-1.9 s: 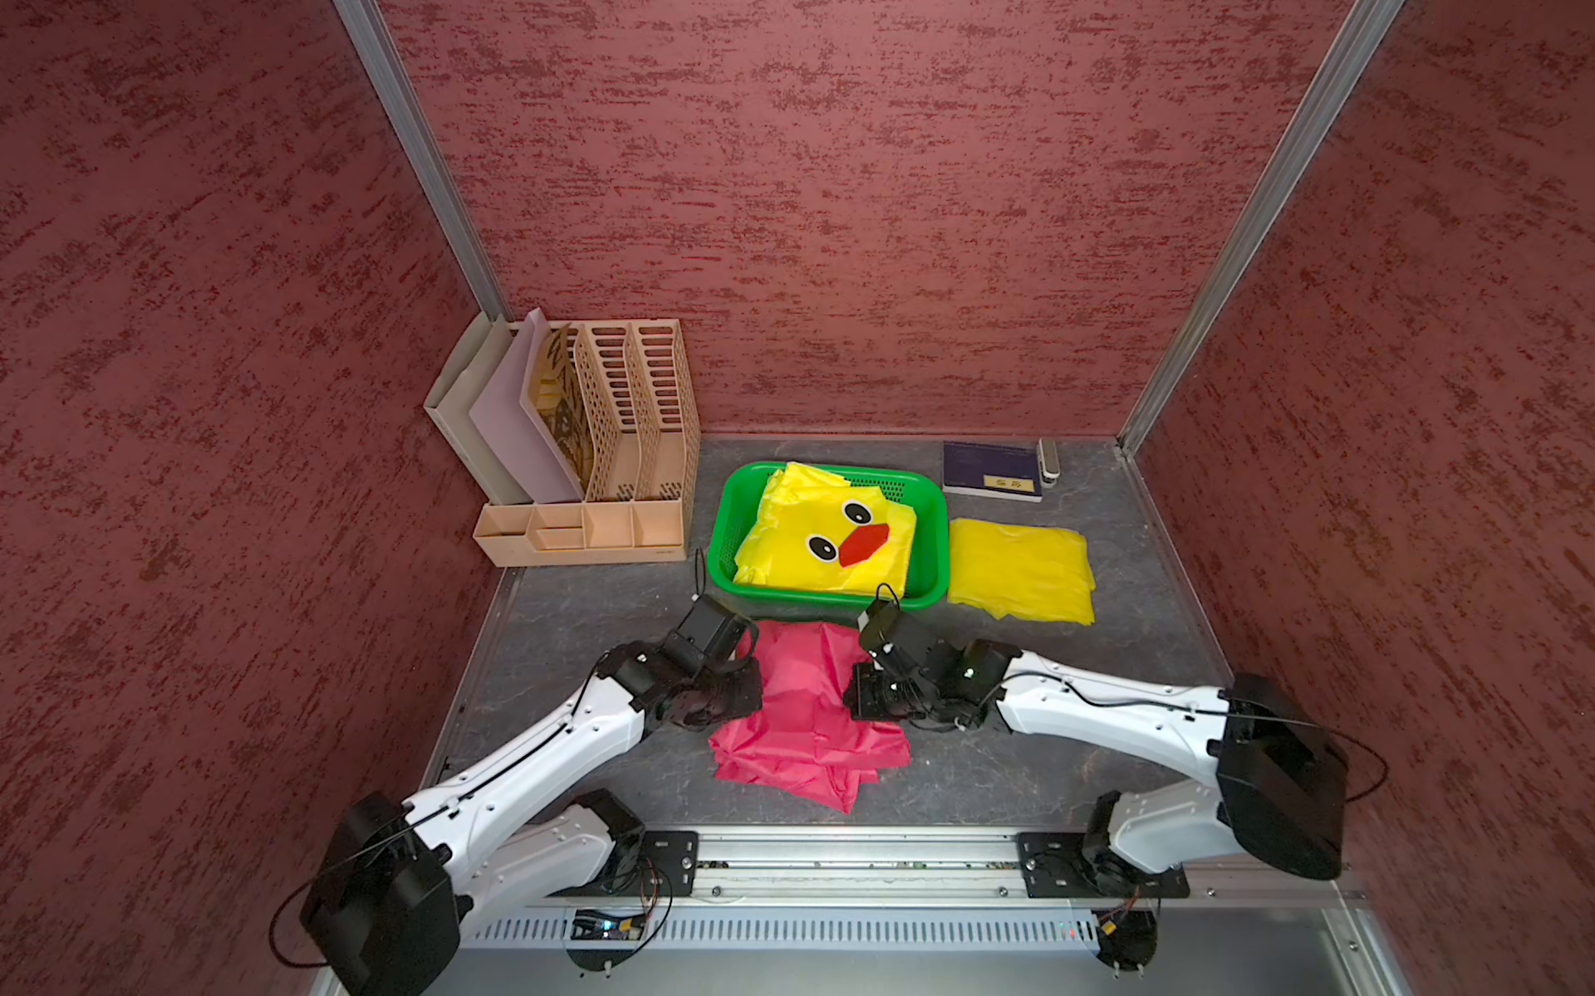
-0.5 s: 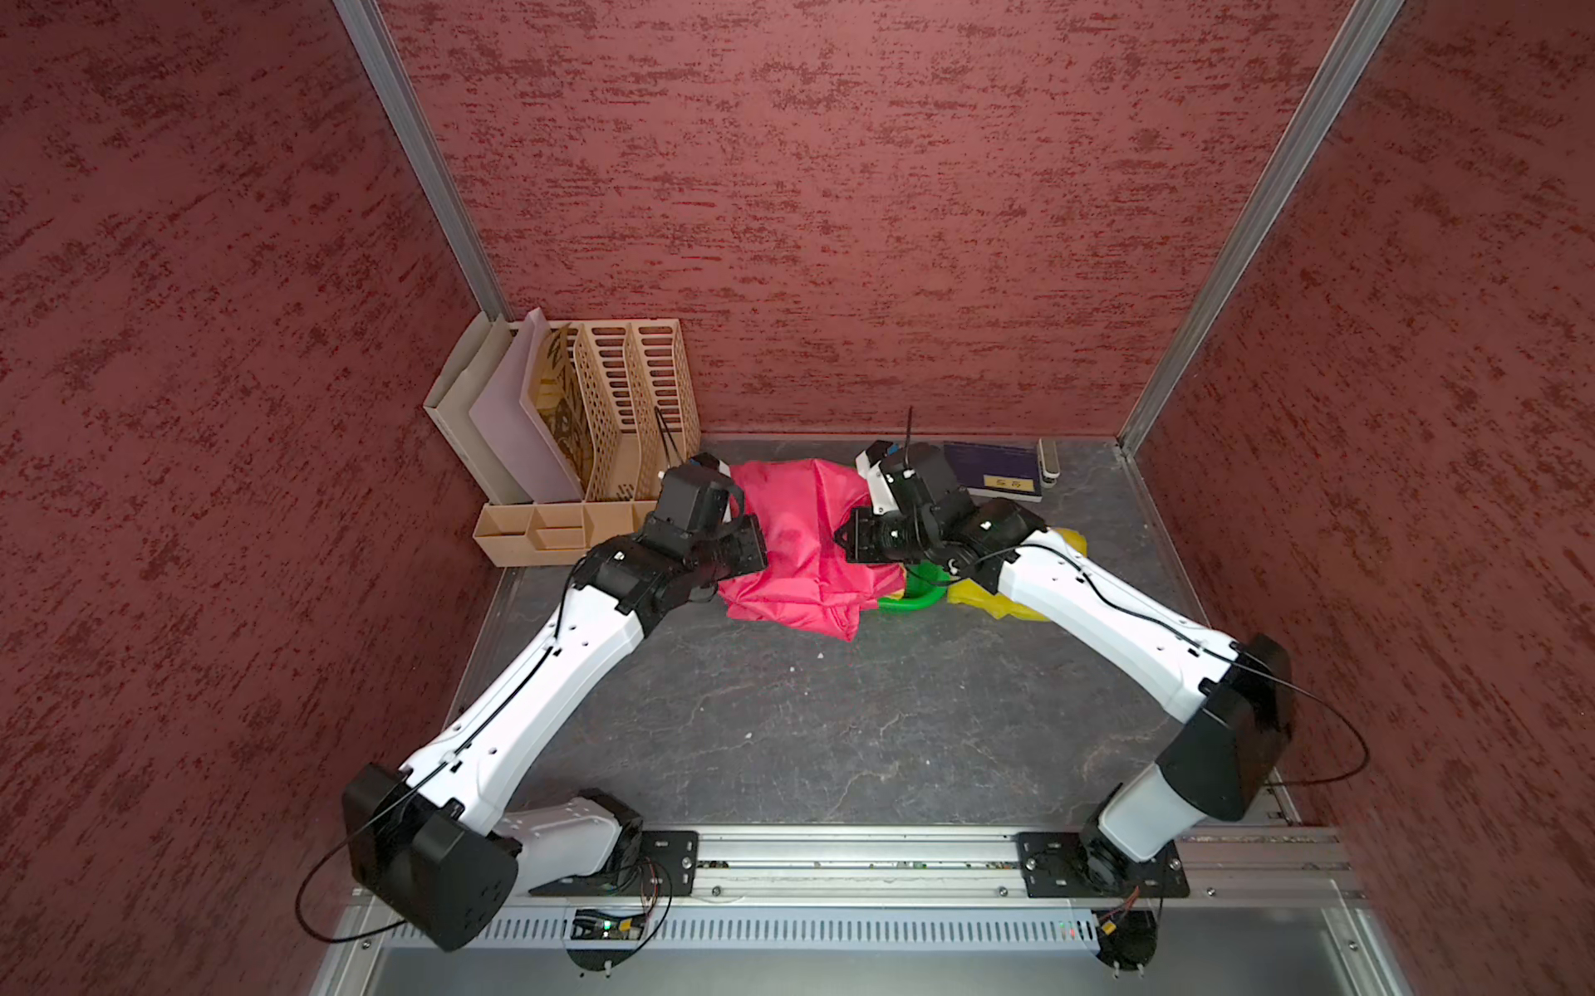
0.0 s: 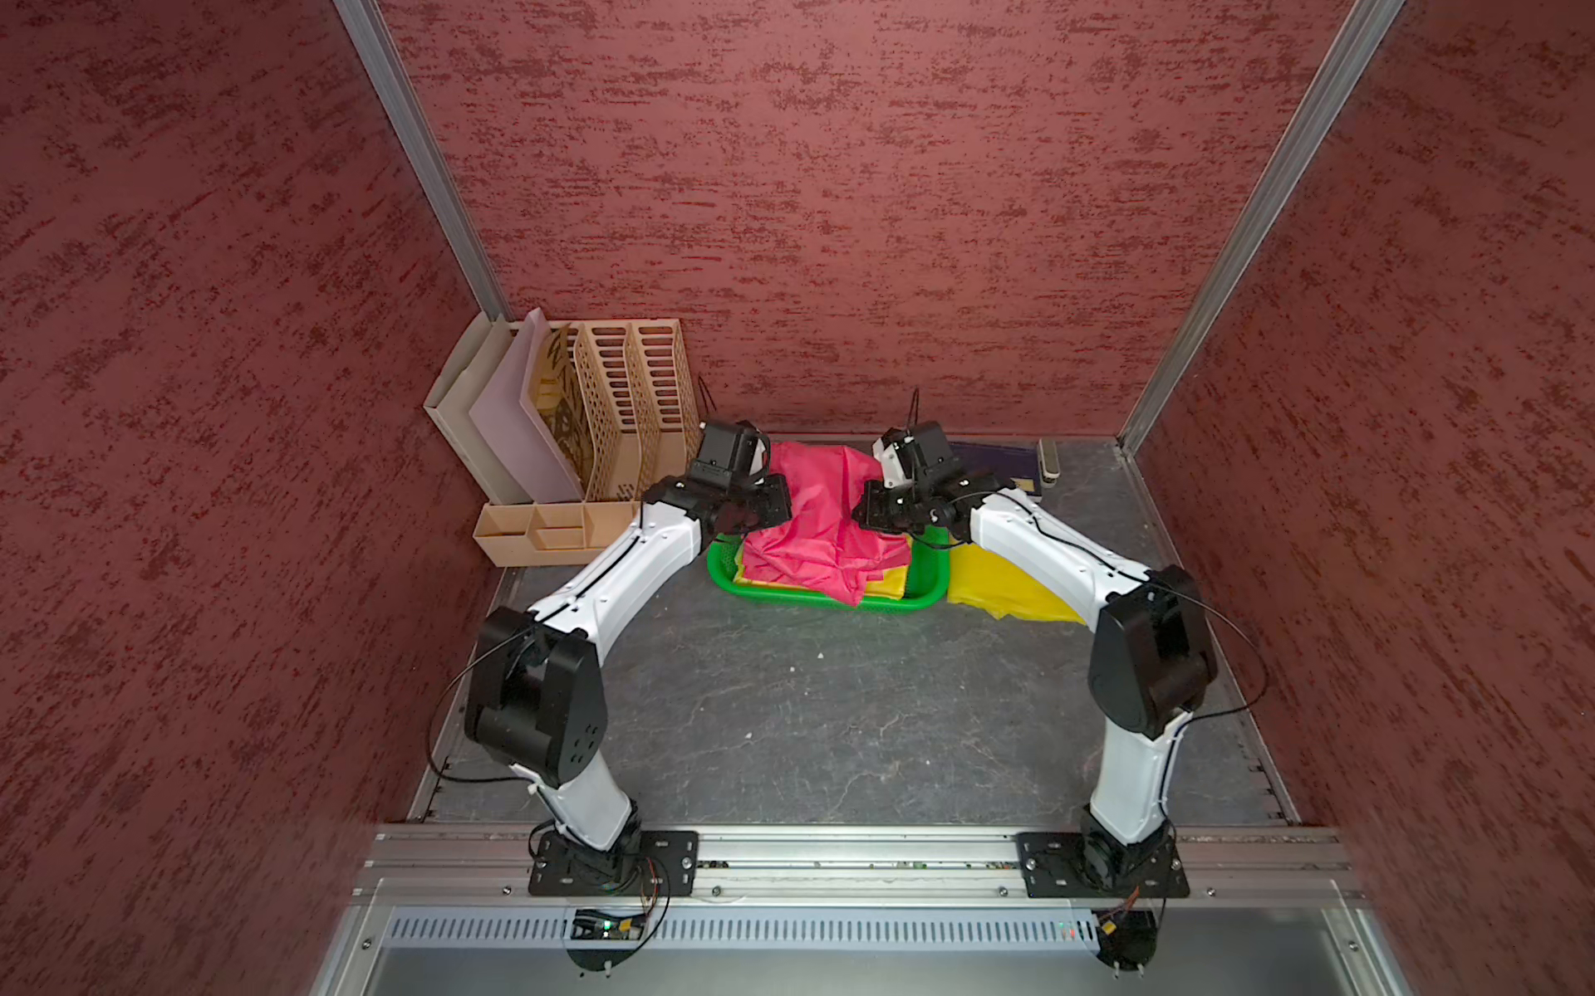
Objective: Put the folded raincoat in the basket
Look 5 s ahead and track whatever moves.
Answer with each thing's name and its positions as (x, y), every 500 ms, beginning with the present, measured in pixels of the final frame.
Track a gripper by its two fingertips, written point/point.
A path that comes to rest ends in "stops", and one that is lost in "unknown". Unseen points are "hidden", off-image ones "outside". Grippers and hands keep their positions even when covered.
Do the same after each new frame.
robot's left gripper: (783, 503)/(787, 503) (783, 516)/(792, 514) (754, 514)/(807, 501) (746, 490)/(800, 475) (769, 511)/(807, 490) (770, 511)/(807, 487) (770, 516)/(807, 493) (783, 507)/(825, 489) (785, 529)/(825, 511) (788, 487)/(841, 477) (765, 566)/(819, 553)
robot's right gripper: (855, 513)/(857, 514) (863, 525)/(868, 526) (851, 510)/(880, 513) (869, 498)/(900, 501) (834, 577)/(857, 578) (824, 566)/(847, 568) (841, 567)/(863, 568) (854, 508)/(873, 509) (854, 562)/(867, 564) (934, 487)/(964, 493) (976, 563)/(1009, 571)

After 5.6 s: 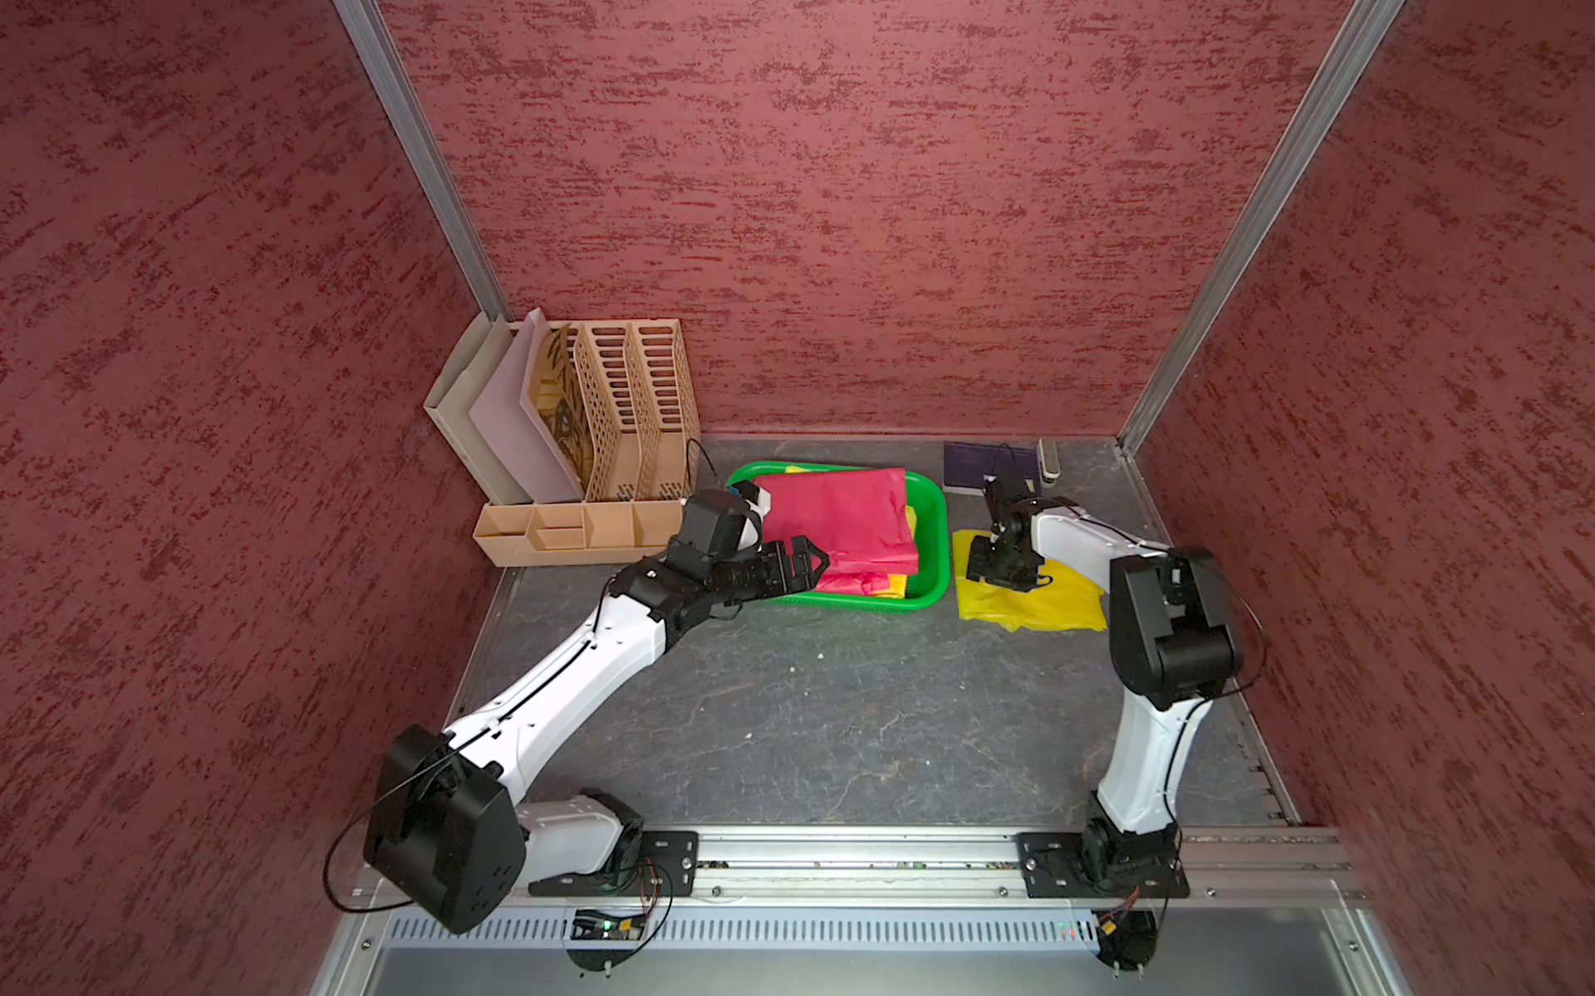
plain yellow folded raincoat: (1029, 580) (1029, 605) (1037, 610) (1031, 617) (1022, 630) (1011, 647) (996, 663) (964, 676) (933, 689) stops
robot's left gripper: (774, 571)/(827, 560) (777, 583)/(831, 574) (778, 615)/(833, 608) (780, 628)/(836, 622) (790, 643)/(847, 639) (778, 677)/(834, 672) (773, 678)/(829, 673) (773, 682)/(829, 677) (768, 680)/(826, 675) (764, 717)/(818, 706) (822, 731)/(874, 720)
robot's right gripper: (977, 575)/(1007, 582) (992, 634)/(1024, 642) (1016, 593)/(1024, 594) (1016, 629)/(1017, 629) (999, 668)/(1000, 668) (940, 712)/(941, 712) (986, 644)/(987, 644) (996, 656)/(997, 656) (951, 684)/(952, 684) (869, 656)/(908, 658) (964, 639)/(1006, 642)

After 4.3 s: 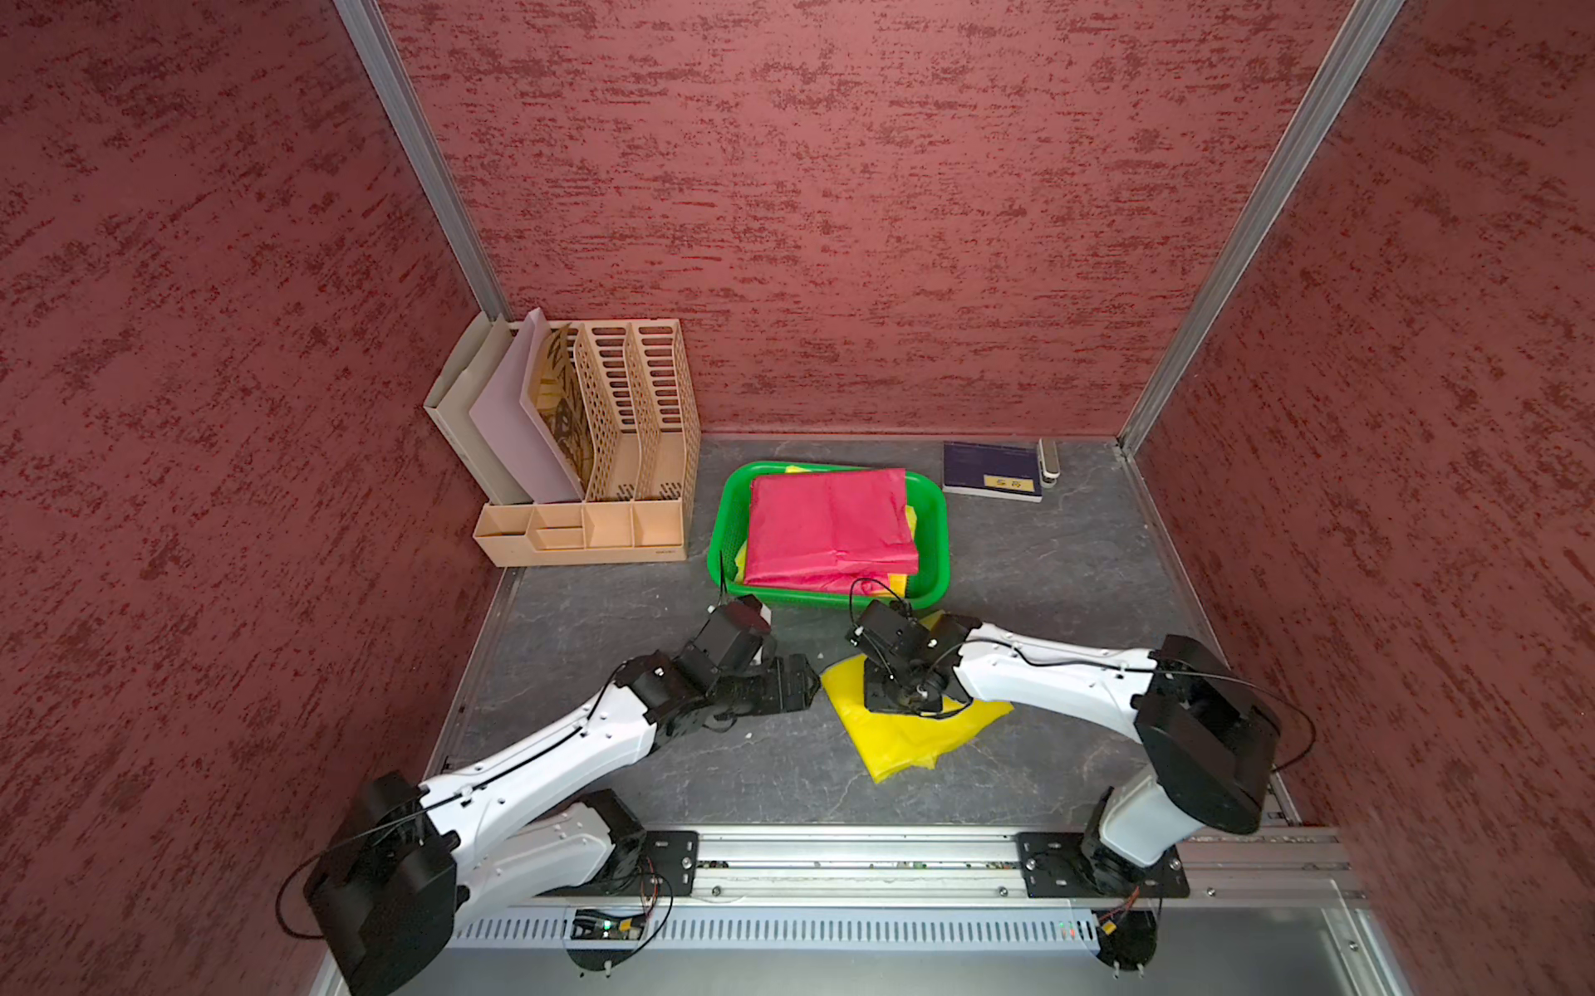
plain yellow folded raincoat: (915, 697) (921, 696) (925, 695) (927, 693) (927, 696) (921, 700) (902, 690) (876, 632) (849, 548) (840, 534) (831, 535)
robot's left gripper: (761, 692)/(818, 684) (795, 740)/(849, 730) (843, 724)/(895, 713) (837, 721)/(888, 711) (846, 719)/(875, 713) (852, 718)/(853, 717) (843, 702)/(844, 702) (824, 672)/(825, 672) (803, 554)/(804, 554) (774, 517)/(775, 517) (749, 500)/(799, 489)
robot's right gripper: (882, 695)/(890, 696) (938, 644)/(980, 647) (975, 633)/(1014, 636) (953, 639)/(988, 642) (949, 648)/(984, 653) (948, 665)/(962, 667) (940, 661)/(942, 661) (927, 630)/(929, 630) (892, 532)/(894, 532) (887, 515)/(889, 515) (867, 514)/(893, 524)

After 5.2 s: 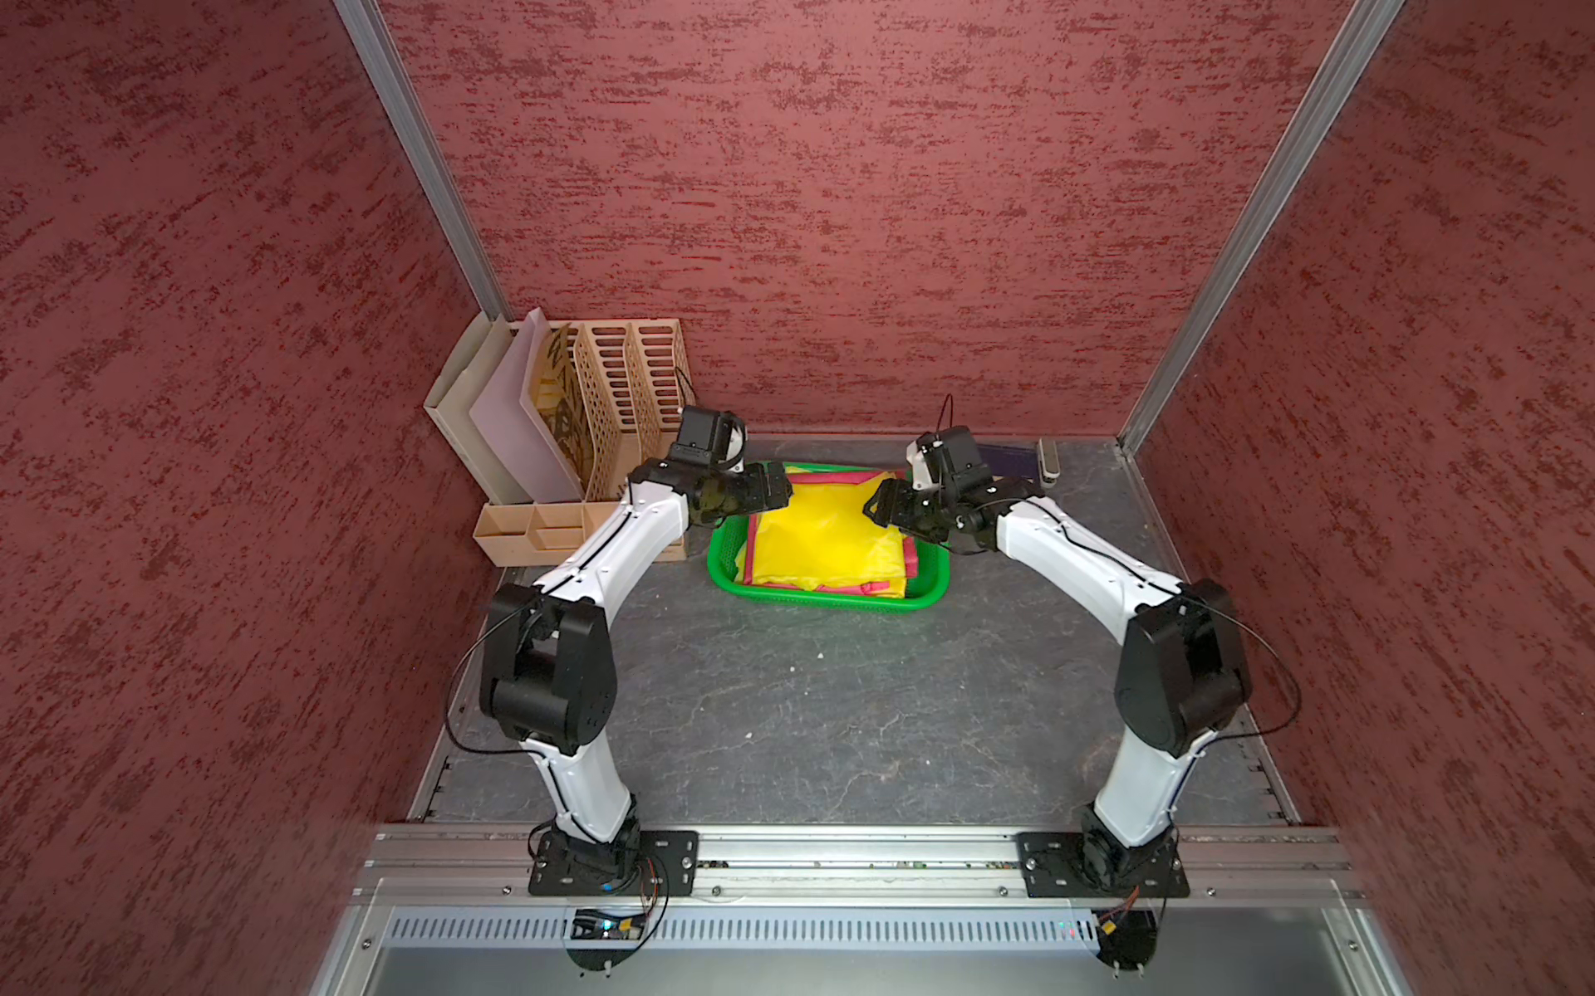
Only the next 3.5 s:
robot's left gripper: (736, 499)/(789, 489) (768, 475)/(822, 467) (774, 506)/(827, 498) (679, 512)/(743, 509) (595, 584)/(659, 570) (617, 571)/(677, 564) (617, 555)/(677, 550) (620, 557)/(679, 553)
robot's right gripper: (868, 507)/(900, 518) (877, 484)/(915, 494) (860, 516)/(908, 525) (980, 520)/(1048, 521) (1002, 559)/(1064, 556) (1036, 544)/(1098, 552) (1029, 553)/(1089, 561) (1028, 553)/(1088, 561)

